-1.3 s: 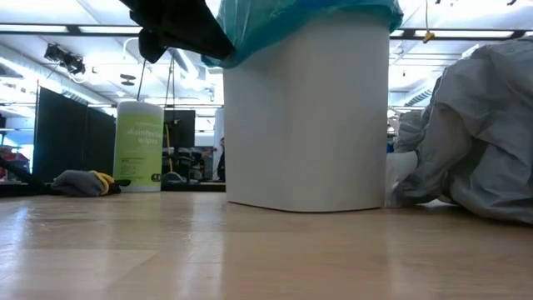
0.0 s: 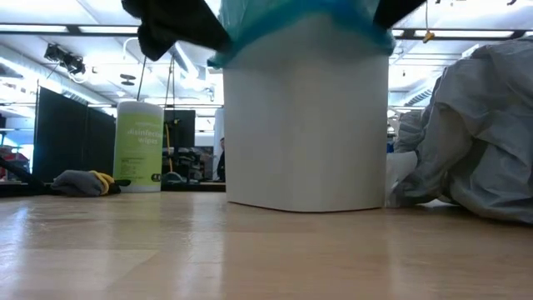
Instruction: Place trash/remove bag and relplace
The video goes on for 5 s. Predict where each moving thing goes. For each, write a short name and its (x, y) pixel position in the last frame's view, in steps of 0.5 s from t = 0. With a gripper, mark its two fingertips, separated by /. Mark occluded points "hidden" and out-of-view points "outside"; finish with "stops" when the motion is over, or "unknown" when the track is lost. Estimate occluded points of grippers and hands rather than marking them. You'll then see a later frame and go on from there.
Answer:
robot's left gripper: (230, 51)/(230, 51) outside outside outside outside outside (73, 17)/(72, 17) (74, 47)/(73, 47) stops
robot's right gripper: (377, 34)/(377, 34) outside outside outside outside outside (467, 21)/(467, 21) (456, 36)/(456, 36) (456, 44)/(456, 44) stops

